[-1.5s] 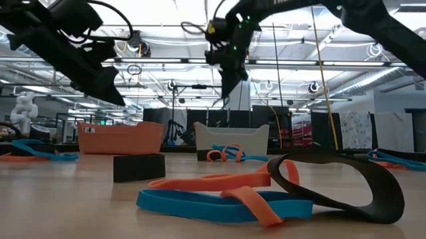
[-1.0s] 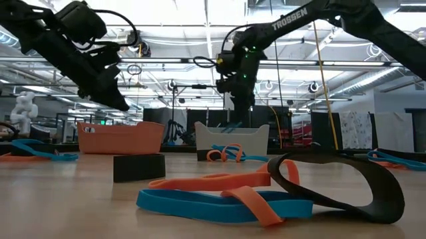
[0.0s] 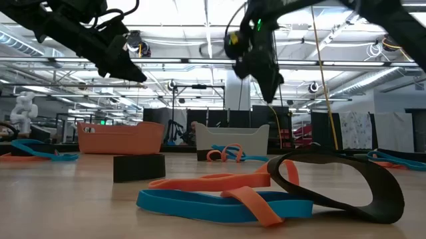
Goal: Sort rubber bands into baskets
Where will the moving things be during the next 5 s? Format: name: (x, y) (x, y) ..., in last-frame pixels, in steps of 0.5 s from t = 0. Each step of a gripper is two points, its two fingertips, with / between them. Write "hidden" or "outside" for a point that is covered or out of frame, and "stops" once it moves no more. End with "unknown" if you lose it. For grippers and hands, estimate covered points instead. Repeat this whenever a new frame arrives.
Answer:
blue rubber band: hidden hidden hidden hidden hidden (364, 127) (301, 104) (257, 115) (230, 121) hidden hidden
robot's left gripper: (144, 80)/(146, 78) (145, 77)/(147, 76) (145, 77)/(147, 76) (145, 78)/(147, 76) (145, 78)/(147, 76) (145, 78)/(147, 76) (133, 90)/(136, 89) (122, 82)/(126, 82) (126, 77)/(130, 77) (118, 53)/(122, 50) (117, 57)/(121, 55)
robot's right gripper: (269, 100)/(271, 102) (330, 97)/(331, 99) (419, 133)/(423, 133) outside outside (380, 122)/(380, 122) (277, 87)/(277, 87) (247, 112)/(247, 112) (230, 117)/(231, 117) (229, 118)/(233, 117) (176, 74)/(180, 78)

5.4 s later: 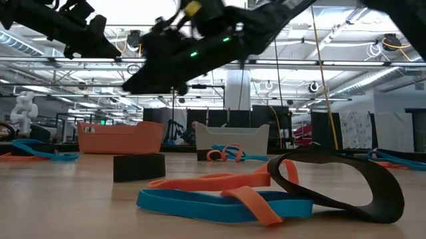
blue rubber band: (65, 157) (65, 157) (65, 157) (104, 146) (154, 132) (199, 121) (224, 122) (229, 127) (226, 129) hidden hidden
robot's left gripper: (117, 58)/(121, 56) (116, 58)/(120, 56) (116, 58)/(120, 57) (116, 59)/(120, 57) (116, 61)/(121, 59) (121, 62)/(124, 58) (123, 59)/(125, 55) (127, 62)/(129, 57) (130, 66)/(132, 62) stops
robot's right gripper: (122, 90)/(128, 92) (52, 131)/(61, 133) (54, 162)/(64, 162) (68, 163)/(69, 163) (149, 128)/(149, 128) (202, 115)/(202, 116) (223, 122)/(223, 122) (223, 124)/(224, 124) (227, 124)/(232, 126) (279, 109)/(282, 109) (329, 134)/(332, 132)

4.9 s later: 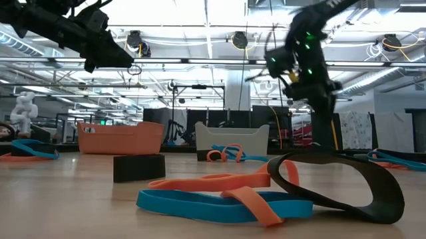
blue rubber band: hidden hidden hidden (346, 153) (341, 125) (270, 102) (256, 109) (243, 116) hidden hidden hidden
robot's right gripper: (327, 126)/(330, 124) (338, 148)/(340, 146) (343, 161)/(344, 159) (346, 149)/(346, 149) (342, 120)/(342, 120) (272, 101)/(272, 101) (248, 132)/(248, 132) (241, 118)/(241, 118) (240, 107)/(243, 108) (231, 102)/(237, 106) (258, 107)/(261, 109)

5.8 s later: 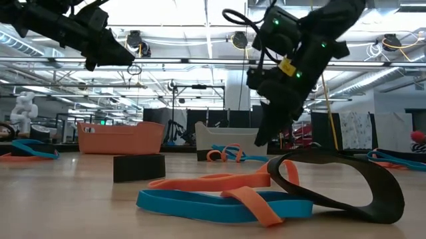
blue rubber band: (249, 157) (249, 158) (242, 132) (233, 98) (235, 91) (234, 99) (232, 107) (230, 118) hidden hidden hidden
blue rubber band: (228, 151) (229, 151) (218, 148) (205, 143) (198, 157) stops
robot's left gripper: (132, 63)/(134, 58) (137, 67)/(136, 58) (129, 93)/(128, 86) (131, 93)/(129, 86) (131, 93)/(129, 87) (121, 104)/(118, 98) (124, 98)/(121, 92) stops
robot's right gripper: (258, 146)/(261, 146) (259, 161)/(262, 160) (266, 161)/(266, 161) (242, 97)/(242, 97) (240, 89)/(240, 89) (235, 97)/(235, 97) (235, 106)/(235, 106) (236, 110)/(236, 110) (232, 110)/(238, 109) (214, 79)/(216, 89) outside/(212, 12)

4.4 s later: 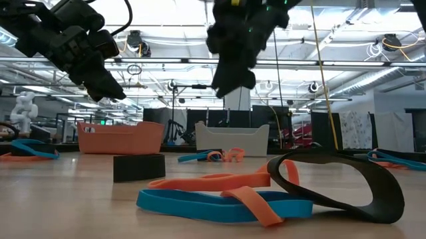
blue rubber band: (224, 205) (224, 205) (224, 205) (224, 205) (224, 205) (224, 205) (226, 204) (174, 167) (213, 36) (224, 68) (235, 101)
orange rubber band: (253, 203) (253, 203) (253, 203) (253, 203) (253, 203) (253, 203) (254, 204) (212, 180) (166, 158) (155, 168) (144, 177)
wide black rubber band: (336, 187) (336, 187) (336, 187) (336, 187) (336, 187) (336, 187) (338, 186) (328, 192) stops
robot's left gripper: (123, 98)/(120, 91) (123, 98)/(120, 91) (123, 98)/(120, 92) (123, 98)/(120, 92) (115, 99)/(111, 92) (119, 95)/(114, 88) (118, 96)/(114, 90) (118, 96)/(114, 90) (118, 97)/(113, 90) (112, 103)/(108, 96) (111, 108)/(109, 102)
robot's right gripper: (214, 88)/(217, 96) (240, 8)/(225, 33) outside/(127, 7) (143, 39)/(123, 80) (143, 129)/(128, 133) (141, 203)/(127, 184) (172, 212)/(161, 200) (106, 123)/(106, 123) (175, 30)/(175, 30) (237, 57)/(237, 57) (229, 100)/(229, 100)

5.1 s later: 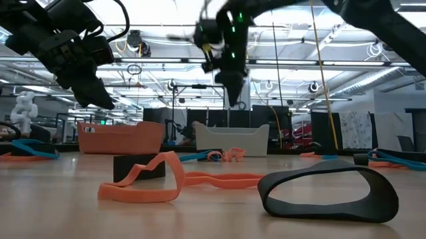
blue rubber band: (329, 157) (329, 157) (329, 157) (329, 157) (329, 157) (329, 157) (329, 157) (330, 157) (320, 149) (273, 118) (240, 102)
robot's left gripper: (112, 108)/(109, 102) (112, 108)/(109, 102) (128, 90)/(124, 85) (122, 98)/(119, 92) (109, 107)/(106, 100) (119, 97)/(116, 91) (125, 89)/(122, 84) (125, 89)/(122, 84) (122, 96)/(123, 95) (114, 73)/(117, 72) (114, 72)/(117, 71)
robot's right gripper: (233, 107)/(233, 107) (236, 113)/(237, 113) (236, 114)/(238, 114) (270, 109)/(273, 110) (288, 113)/(292, 113) (318, 125)/(325, 126) (320, 155)/(326, 156) (325, 160)/(328, 158) (316, 153)/(316, 152) (257, 103)/(257, 103) (230, 105)/(230, 105)

